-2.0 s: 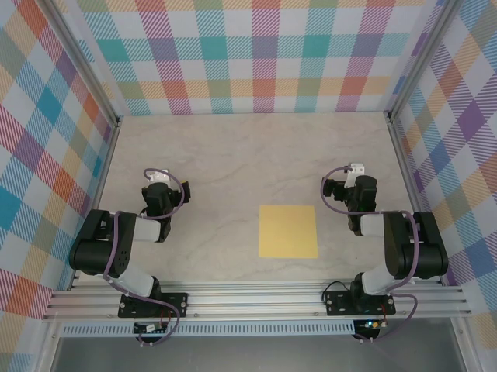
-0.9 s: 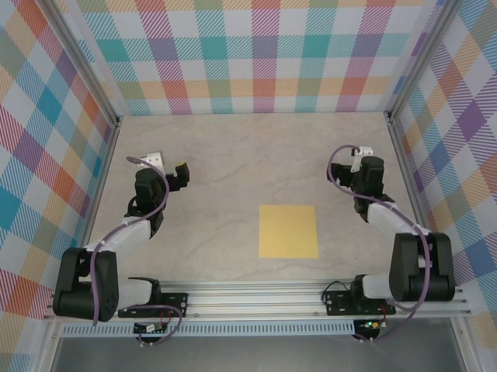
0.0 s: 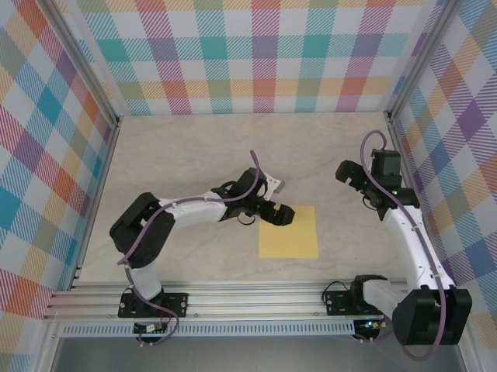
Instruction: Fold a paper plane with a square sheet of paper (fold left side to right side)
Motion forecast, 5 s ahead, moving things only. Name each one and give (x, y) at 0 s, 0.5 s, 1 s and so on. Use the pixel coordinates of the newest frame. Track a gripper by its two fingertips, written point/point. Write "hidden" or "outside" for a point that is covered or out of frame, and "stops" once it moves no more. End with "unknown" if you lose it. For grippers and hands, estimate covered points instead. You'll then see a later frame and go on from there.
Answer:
yellow square paper: (288, 231) (288, 231) (272, 215) (264, 207) (263, 206) (263, 206) (263, 206) (268, 197) (274, 185) (266, 164) (263, 161)
robot's left gripper: (274, 208)/(293, 217) (282, 214)/(301, 223) (267, 201)/(286, 208) (257, 189)/(276, 195) (240, 208)/(260, 214) (243, 216)/(264, 222) (243, 218)/(264, 223) (245, 216)/(266, 221) (233, 197)/(254, 201) (229, 168)/(243, 165) (245, 166)/(249, 165)
robot's right gripper: (344, 170)/(370, 182) (345, 170)/(371, 183) (344, 171)/(370, 184) (334, 176)/(357, 188) (292, 178)/(312, 184) (269, 189)/(292, 192) (267, 197)/(288, 196) (262, 207)/(273, 206) (273, 194)/(278, 194) (270, 167)/(272, 168) (268, 167)/(269, 168)

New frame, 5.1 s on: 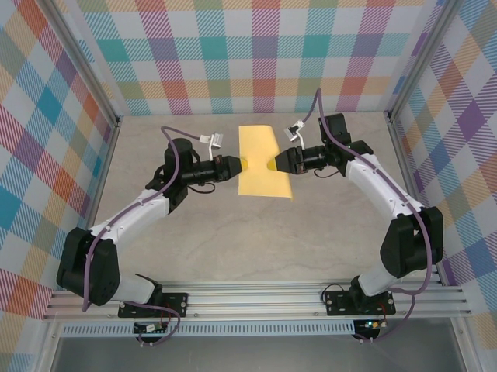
yellow square paper: (262, 161) (265, 191) (253, 201) (252, 200) (257, 200) (260, 200) (261, 199) stops
robot's left gripper: (247, 166)/(248, 165) (242, 188)/(242, 188) (232, 199)/(232, 199) (233, 197)/(235, 197) (245, 194)/(255, 190) (253, 198)/(263, 195) (255, 197)/(261, 194) (253, 197)/(261, 194) (247, 195)/(258, 191) (249, 198)/(259, 195) (251, 200)/(261, 198)
robot's right gripper: (268, 167)/(270, 168) (278, 168)/(293, 168) (271, 188)/(277, 189) (268, 198)/(274, 200) (268, 199)/(274, 201) (273, 190)/(282, 194) (262, 185)/(268, 190) (264, 192)/(264, 192) (272, 191)/(272, 191) (273, 192)/(274, 193) (284, 188)/(292, 191)

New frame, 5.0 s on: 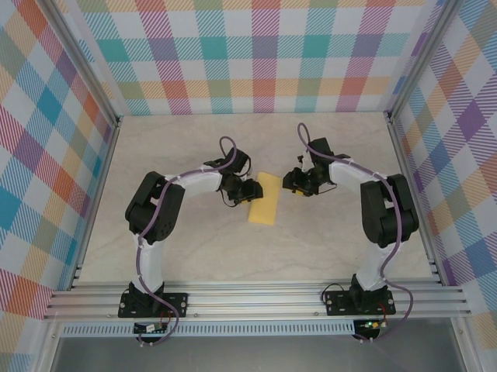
robot's left gripper: (251, 200)/(261, 198) (251, 200)/(261, 198) (251, 201)/(261, 198) (251, 201)/(261, 198) (251, 200)/(261, 198) (251, 200)/(261, 198) (254, 190)/(263, 188) (262, 199)/(268, 198) (256, 201)/(262, 199) (250, 201)/(257, 199) (247, 196)/(253, 194)
robot's right gripper: (283, 188)/(292, 191) (289, 192)/(298, 195) (286, 191)/(294, 194) (281, 192)/(284, 194) (273, 200)/(275, 201) stops

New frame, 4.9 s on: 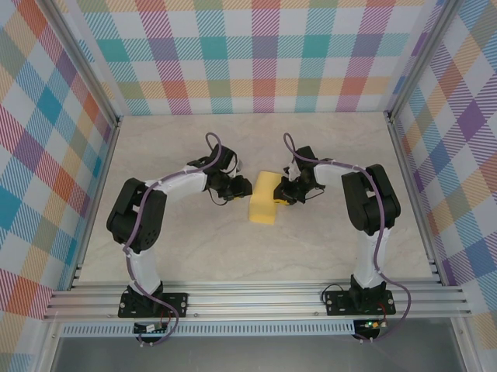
robot's left gripper: (244, 196)/(251, 194) (257, 208)/(263, 207) (254, 210)/(261, 209) (244, 213)/(252, 211) (254, 212)/(262, 210) (253, 217)/(261, 215) (252, 225)/(260, 223) (250, 229)/(257, 227) (261, 210)/(269, 208) stops
robot's right gripper: (274, 201)/(276, 202) (274, 201)/(276, 202) (274, 202)/(276, 202) (274, 202)/(276, 202) (274, 202)/(276, 202) (273, 202)/(276, 203) (273, 202)/(275, 203) (273, 202)/(275, 203) (273, 202)/(275, 203) (273, 199)/(276, 200) (272, 212)/(273, 212)

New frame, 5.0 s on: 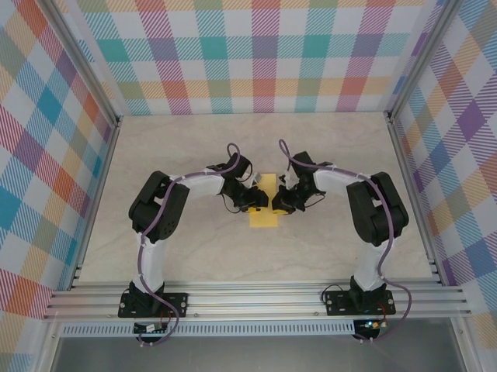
robot's left gripper: (260, 210)/(268, 208) (260, 208)/(268, 206) (260, 201)/(268, 199) (254, 194)/(263, 191) (255, 185)/(264, 181) (255, 177)/(264, 173) (244, 172)/(253, 167) (243, 190)/(252, 186) (253, 204)/(262, 200) stops
robot's right gripper: (272, 211)/(273, 212) (271, 218)/(271, 219) (271, 219)/(272, 219) (271, 219)/(272, 219) (271, 219)/(272, 219) (271, 219)/(272, 219) (270, 216)/(273, 217) (280, 199)/(291, 202) (278, 191)/(290, 196) (275, 192)/(287, 197) (273, 195)/(282, 199)

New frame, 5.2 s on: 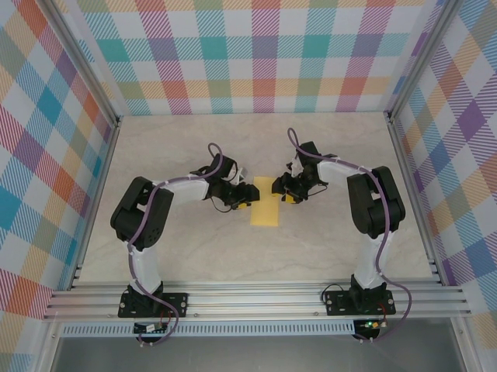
robot's left gripper: (250, 204)/(259, 200) (248, 202)/(257, 199) (253, 208)/(262, 205) (252, 214)/(261, 211) (252, 214)/(261, 211) (250, 212)/(260, 209) (257, 206)/(269, 211) (261, 212)/(274, 222) (264, 210)/(273, 217) (268, 214)/(269, 214) (269, 215)/(269, 215)
robot's right gripper: (272, 195)/(282, 199) (270, 196)/(279, 201) (271, 197)/(280, 201) (271, 198)/(280, 202) (269, 200)/(278, 204) (269, 199)/(276, 203) (265, 192)/(271, 196) (262, 184)/(269, 189) (261, 185)/(267, 189) (262, 186)/(269, 190) (270, 175)/(281, 182)

